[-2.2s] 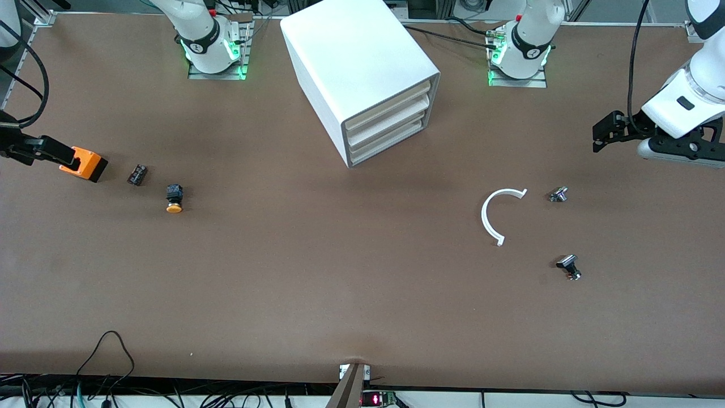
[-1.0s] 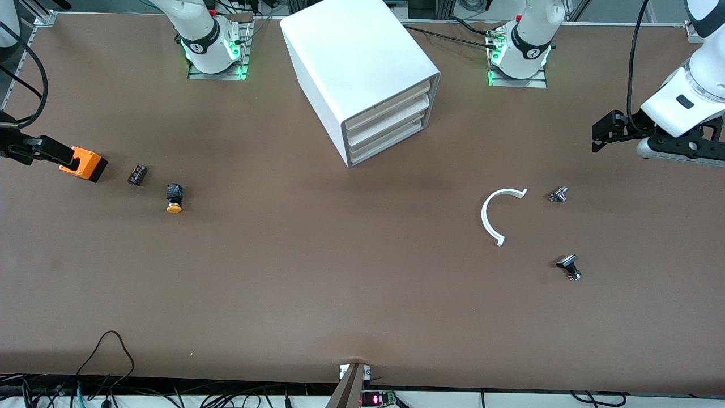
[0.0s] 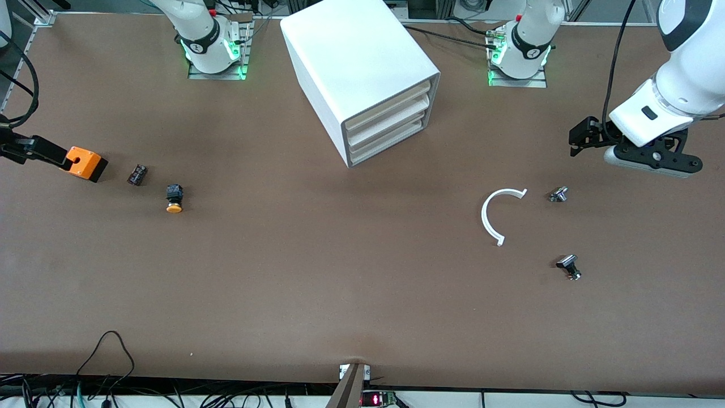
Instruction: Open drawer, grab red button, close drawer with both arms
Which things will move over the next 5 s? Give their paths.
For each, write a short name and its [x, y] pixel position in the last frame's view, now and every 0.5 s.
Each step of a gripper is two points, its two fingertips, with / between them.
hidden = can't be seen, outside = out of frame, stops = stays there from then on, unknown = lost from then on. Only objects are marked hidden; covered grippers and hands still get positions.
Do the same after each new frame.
white drawer: [373, 90] [373, 90] [373, 90] [373, 90] [373, 90] [373, 90] [373, 90] [373, 90] [373, 90] [380, 102] [392, 122]
robot's left gripper: [574, 153]/[619, 161] [552, 155]/[593, 165] [514, 136]/[543, 147] [476, 120]/[493, 132] [441, 108]/[452, 123] [417, 124]/[428, 139] [406, 123]/[417, 136] [393, 110]/[403, 121] [396, 109]/[399, 112] [419, 147]/[421, 149] [426, 162]/[429, 165]

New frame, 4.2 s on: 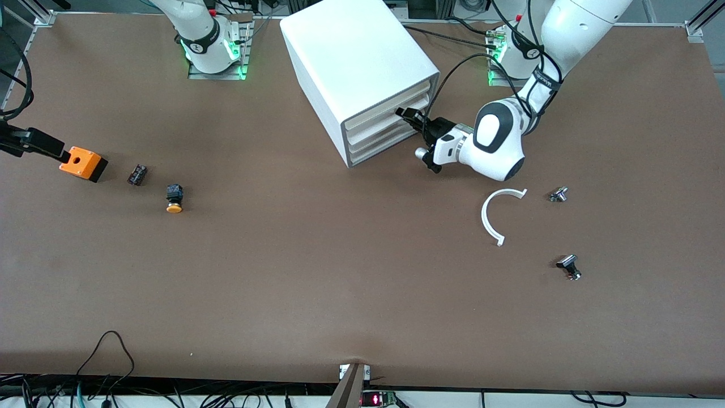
white drawer: [373, 90] [384, 110] [396, 130] [402, 141] stops
robot's left gripper: [398, 113]/[400, 116] [425, 155]/[426, 157] [427, 166]/[433, 172] [458, 180]/[471, 195] [509, 175]/[532, 197] [579, 146]/[617, 168] [591, 136]/[634, 152] [595, 143]/[640, 152] [593, 148]/[637, 152] stops
robot's right gripper: [24, 153]/[66, 159] [28, 155]/[70, 161] [24, 156]/[65, 164] [79, 180]/[112, 186] [94, 190]/[129, 193] [123, 208]/[157, 210] [140, 206]/[171, 207] [148, 200]/[179, 199] [150, 199]/[180, 197] [152, 200]/[182, 198] [183, 224]/[217, 213]

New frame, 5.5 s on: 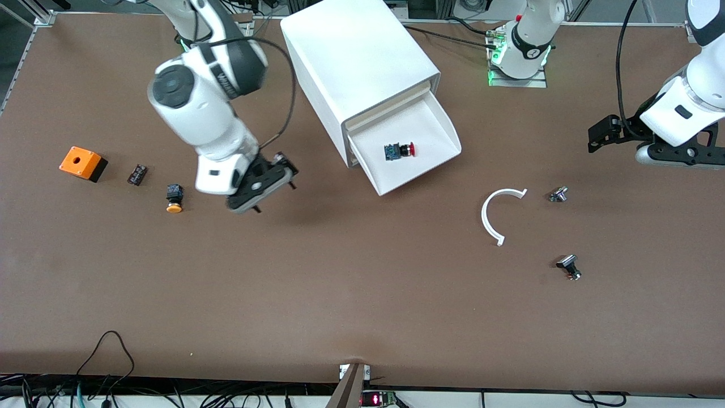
robot's right gripper: [258, 210]/[290, 189] [330, 198]/[352, 170] [361, 195]/[372, 163] [383, 178]/[387, 148] [388, 176]/[390, 146] [390, 174]/[391, 144] [391, 173]/[392, 144] [393, 168]/[393, 139] [392, 168]/[392, 138] [391, 168]/[391, 139] [391, 165]/[391, 146]

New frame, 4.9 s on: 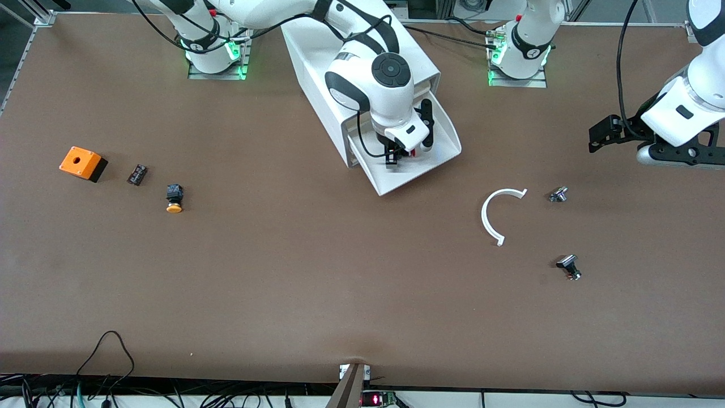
white drawer: [402, 141] [402, 141] [402, 141] [402, 141] [402, 141] [402, 141] [402, 141] [402, 141] [402, 141] [402, 141] [390, 121]
red push button: [399, 151] [401, 151] [401, 149] [374, 165] [330, 194] [286, 223] [255, 229] [231, 220] [208, 210] [206, 205] [204, 204]
robot's left gripper: [592, 149]/[636, 152] [592, 149]/[636, 152] [592, 149]/[636, 152] [591, 148]/[636, 152] [595, 156]/[640, 160] [584, 172]/[626, 176] [565, 182]/[603, 186] [525, 185]/[561, 179] [471, 196]/[502, 185] [444, 190]/[470, 178] [416, 160]/[443, 151]
robot's right gripper: [391, 166]/[391, 144] [392, 162]/[392, 149] [396, 159]/[397, 146] [374, 166]/[377, 152] [314, 206]/[324, 193] [269, 226]/[282, 217] [228, 233]/[243, 228] [210, 221]/[224, 218] [201, 208]/[214, 207] [197, 198]/[210, 198] [191, 200]/[211, 199]

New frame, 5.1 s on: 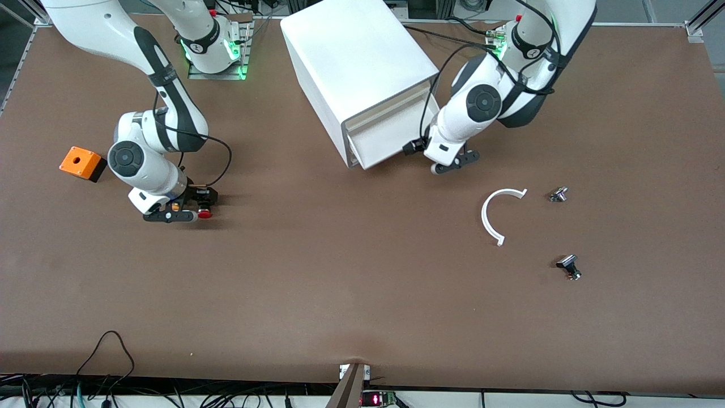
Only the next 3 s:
white drawer: [387, 116] [375, 93] stops
robot's left gripper: [410, 152]/[436, 143] [398, 127]/[426, 120] [399, 125]/[427, 117] [425, 160]/[452, 151] [516, 186]/[547, 180] [591, 167]/[633, 169] [587, 160]/[630, 164]
robot's right gripper: [186, 201]/[210, 201] [162, 205]/[195, 207] [135, 207]/[171, 210] [91, 194]/[129, 201] [32, 160]/[74, 170] stops

